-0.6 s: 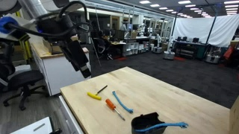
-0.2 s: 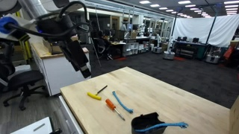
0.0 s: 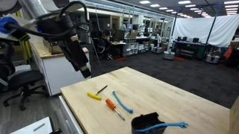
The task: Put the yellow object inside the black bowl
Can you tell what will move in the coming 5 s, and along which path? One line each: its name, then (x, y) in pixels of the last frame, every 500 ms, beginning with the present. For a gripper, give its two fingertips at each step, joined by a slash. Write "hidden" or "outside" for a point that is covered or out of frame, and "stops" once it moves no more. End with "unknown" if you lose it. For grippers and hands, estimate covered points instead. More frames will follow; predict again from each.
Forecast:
yellow T-handle hex key: (97, 94) (97, 94) (97, 94) (97, 94) (97, 94) (97, 94) (97, 94) (97, 94) (97, 94) (97, 94) (96, 88)
gripper: (89, 75)/(80, 70) (89, 75)/(80, 70) (98, 69)/(85, 66) (95, 74)/(83, 71) (96, 80)/(85, 78) (99, 84)/(89, 82) (101, 88)/(92, 86) (102, 94)/(93, 91) (100, 95)/(95, 93) (99, 95)/(97, 94) (97, 88)/(96, 87)

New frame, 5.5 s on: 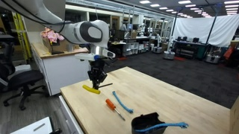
yellow T-handle hex key: (95, 88) (104, 102) (111, 108) (113, 109) (114, 110) (122, 114) (128, 118) (134, 119) (136, 121) (137, 123) (137, 124)
gripper: (97, 89)/(95, 89) (105, 104)/(104, 102) (114, 110)/(113, 108) (114, 111)/(113, 109) (115, 112)/(114, 110) (122, 115)/(121, 113) (128, 122)/(127, 120) (133, 120)/(132, 118) (137, 124)/(136, 122) (142, 128)/(139, 122) (149, 126)/(141, 112)

